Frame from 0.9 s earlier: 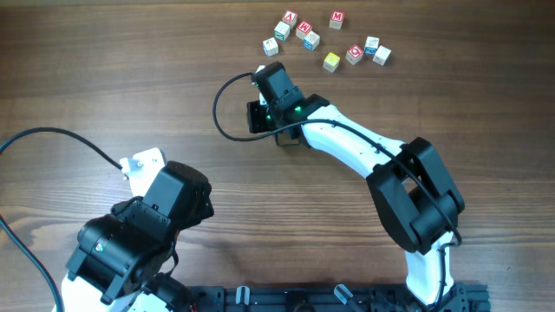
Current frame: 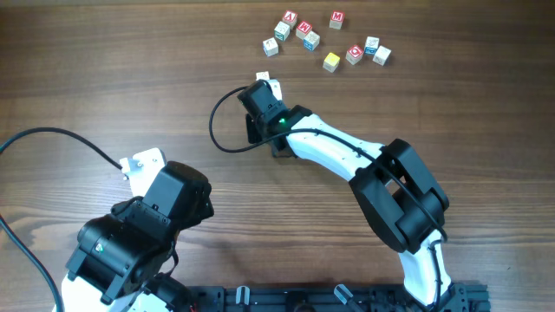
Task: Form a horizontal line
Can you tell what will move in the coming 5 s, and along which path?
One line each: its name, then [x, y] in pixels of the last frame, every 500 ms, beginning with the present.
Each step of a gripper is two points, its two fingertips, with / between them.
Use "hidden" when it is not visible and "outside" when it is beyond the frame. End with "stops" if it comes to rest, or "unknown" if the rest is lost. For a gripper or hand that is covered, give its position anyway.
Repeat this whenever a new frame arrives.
right gripper: [279, 117]/[281, 135] [279, 117]/[281, 135] [280, 117]/[282, 135] [280, 117]/[282, 135] [281, 117]/[282, 135] [282, 117]/[282, 135] [280, 115]/[281, 133] [295, 115]/[292, 135] [309, 116]/[304, 137] [358, 117]/[380, 130] [415, 117]/[473, 121]

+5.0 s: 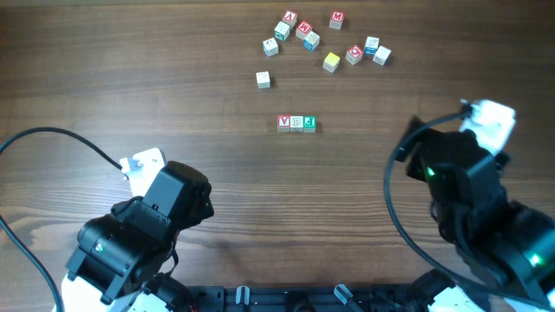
left gripper: [156, 191]/[198, 213] [156, 191]/[198, 213] [156, 191]/[198, 213] [156, 191]/[198, 213] [144, 184]/[188, 192] [132, 177]/[179, 170] [132, 176]/[178, 163] [130, 172]/[177, 160] [130, 169]/[178, 159] [133, 167]/[182, 160] [135, 166]/[185, 160]
right gripper: [415, 117]/[473, 121] [428, 123]/[480, 136] [424, 138]/[475, 148] [417, 153]/[467, 159] stops

